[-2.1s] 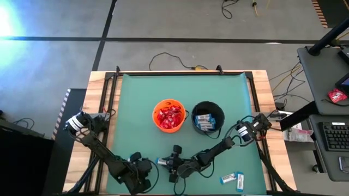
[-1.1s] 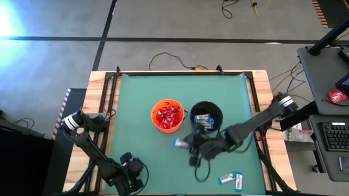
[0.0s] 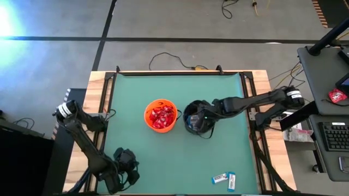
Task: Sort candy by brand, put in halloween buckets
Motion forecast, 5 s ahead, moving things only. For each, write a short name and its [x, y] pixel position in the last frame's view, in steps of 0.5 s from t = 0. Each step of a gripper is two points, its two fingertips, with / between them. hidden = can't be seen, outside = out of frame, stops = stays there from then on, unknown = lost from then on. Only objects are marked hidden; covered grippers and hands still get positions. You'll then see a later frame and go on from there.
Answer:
blue and white candy bar: [194, 118] [195, 119] [195, 120] [195, 121] [195, 121] [195, 121] [195, 121] [198, 121] [203, 120] stops
blue and white candy bar: hidden hidden hidden [127, 161] [136, 155] [149, 153] [149, 154] [152, 152] [157, 151] [159, 149] [162, 146]
blue and white candy bar: [122, 175] [123, 173] hidden [125, 165] hidden hidden [144, 170] [145, 169] hidden [156, 160] [165, 158]
blue and white candy bar: [220, 178] [220, 178] [220, 178] [220, 178] [220, 178] [220, 178] [220, 178] [223, 178] [227, 177] stops
blue and white candy bar: [232, 181] [232, 181] [232, 181] [232, 181] [232, 181] [232, 181] [232, 181] [235, 181] [239, 181] stops
orange halloween bucket: [161, 115] [161, 115] [161, 115] [161, 115] [161, 115] [161, 115] [161, 115] [164, 115] [170, 115] stops
black halloween bucket: [199, 118] [199, 118] [199, 118] [199, 118] [199, 118] [199, 118] [199, 118] [202, 117] [207, 117] stops
green table mat: [178, 134] [178, 134] [178, 134] [178, 134] [178, 134] [178, 134] [178, 134] [181, 134] [185, 134] stops
robot's left gripper: [138, 164]/[138, 164] [141, 160]/[141, 160] [130, 160]/[132, 162] [119, 165]/[125, 169] [133, 156]/[137, 159] [148, 160]/[150, 165] [142, 170]/[144, 174] [149, 173]/[150, 173] [149, 167]/[149, 167] [148, 162]/[148, 162] [168, 158]/[168, 158]
robot's right gripper: [201, 118]/[203, 115] [198, 121]/[201, 117] [192, 120]/[197, 113] [198, 137]/[201, 128] [198, 139]/[202, 131] stops

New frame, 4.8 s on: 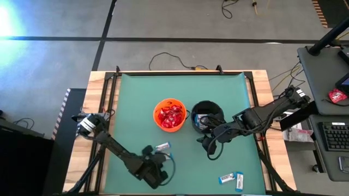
blue and white candy bar: [203, 120] [203, 120] [201, 121] [197, 121] [196, 121] [196, 121] [196, 121] [196, 121] [196, 121] [196, 121] hidden
blue and white candy bar: [162, 146] [162, 146] [160, 147] [156, 147] stops
blue and white candy bar: [227, 177] hidden hidden [220, 178] [220, 178] [219, 177] [219, 176] [218, 174] [213, 166] [206, 149] [195, 117]
blue and white candy bar: [239, 181] [239, 181] hidden [232, 181] stops
orange halloween bucket: [170, 115] [170, 115] [167, 115] [162, 115] stops
black halloween bucket: [207, 117] [207, 117] [205, 117] [200, 117] stops
green table mat: [185, 134] [185, 134] [183, 134] [179, 134] stops
robot's left gripper: [162, 160]/[162, 160] [152, 161]/[152, 161] [135, 169]/[135, 169] [128, 170]/[128, 170] [130, 176]/[130, 176] [140, 172]/[140, 172] [141, 163]/[141, 163] [140, 163]/[140, 163] [142, 161]/[142, 161] [136, 160]/[136, 160] [128, 161]/[128, 161]
robot's right gripper: [198, 140]/[201, 132] [197, 151]/[198, 142] [215, 188]/[215, 177] [219, 192]/[220, 181] outside/[214, 186] [218, 185]/[215, 176] [218, 179]/[216, 172] [216, 173]/[215, 170] [212, 171]/[211, 168] [202, 154]/[202, 150] [194, 114]/[195, 113]

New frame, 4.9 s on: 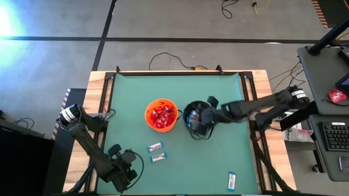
blue and white candy bar: [232, 181] [232, 181] hidden hidden hidden hidden [202, 162] stops
robot's left gripper: [129, 161]/[129, 161] [124, 164]/[124, 164] [129, 165]/[129, 165] [128, 165]/[128, 165] [128, 165]/[128, 165] [129, 165]/[129, 165] [128, 167]/[128, 167] [131, 171]/[131, 171] stops
robot's right gripper: [195, 116]/[196, 114] [193, 115]/[194, 113] [204, 166]/[207, 161] outside/[236, 193] [230, 193]/[238, 187] [216, 178]/[223, 172] [203, 171]/[207, 163] [205, 173]/[208, 164] [204, 169]/[204, 160] [189, 162]/[190, 153] [203, 169]/[199, 160]

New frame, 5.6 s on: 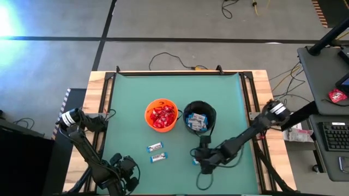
blue and white candy bar: [155, 147] [155, 147] [155, 147] [155, 147] [155, 147] [155, 147] [155, 147] [157, 147] [158, 148] [154, 146] [151, 141]
blue and white candy bar: [200, 160] [199, 160] [198, 161] [200, 161] [200, 147] [198, 124] [196, 112] [194, 116] hidden hidden hidden
robot's left gripper: [133, 170]/[133, 170] [134, 170]/[134, 170] [133, 170]/[133, 170] [142, 166]/[142, 166] [147, 150]/[150, 156] [152, 147]/[154, 154] [153, 143]/[155, 150] [155, 144]/[157, 151] [156, 145]/[157, 149] [155, 147]/[155, 151] [150, 146]/[151, 150]
robot's right gripper: [196, 159]/[196, 150] [199, 161]/[198, 152] [198, 166]/[196, 157] [198, 163]/[197, 160] [198, 159]/[198, 155] [196, 117]/[197, 113] [193, 113]/[194, 110] [189, 118]/[190, 115] [191, 119]/[194, 115] [184, 118]/[187, 113] [168, 138]/[167, 131]

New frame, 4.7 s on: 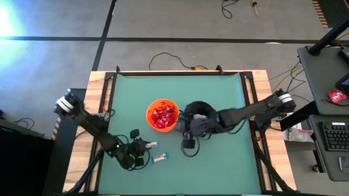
blue and white candy bar: [151, 145] [152, 137] [152, 130] [162, 124] [174, 119] [182, 117] [188, 118] [194, 119] stops
robot's left gripper: [151, 145]/[151, 148] [148, 135]/[149, 138] [149, 127]/[150, 130] [154, 128]/[155, 132] [145, 117]/[149, 125] [143, 123]/[147, 134] [145, 137]/[148, 147] [149, 143]/[152, 153] [154, 150]/[157, 159] [153, 146]/[157, 155] [155, 146]/[158, 155]
robot's right gripper: [176, 127]/[177, 121] [166, 139]/[163, 131] [158, 135]/[156, 126] [155, 131]/[155, 126] [161, 128]/[161, 127] [206, 112]/[207, 112] [209, 120]/[209, 120] [205, 120]/[206, 116] [195, 122]/[196, 115] [196, 120]/[198, 113] [194, 122]/[196, 116]

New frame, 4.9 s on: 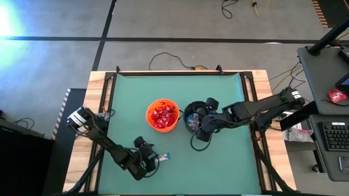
blue and white candy bar: [161, 157] [161, 158] [161, 158] [163, 158] [165, 158] [162, 157] [155, 148] [153, 136] [154, 134] [156, 134] [158, 135]
robot's left gripper: [155, 146]/[159, 155] [156, 146]/[160, 156] [161, 152]/[165, 161] [164, 155]/[166, 162] [165, 154]/[167, 160] [166, 157]/[166, 160] [158, 151]/[158, 154] [153, 134]/[153, 136] [157, 132]/[157, 135] stops
robot's right gripper: [194, 122]/[196, 115] [193, 126]/[195, 119] [193, 129]/[195, 122] [194, 129]/[196, 122] [193, 129]/[195, 122] [189, 130]/[189, 122] [176, 144]/[173, 138] [162, 143]/[160, 136] [160, 144]/[158, 137] [159, 141]/[157, 135] [159, 139]/[158, 131]

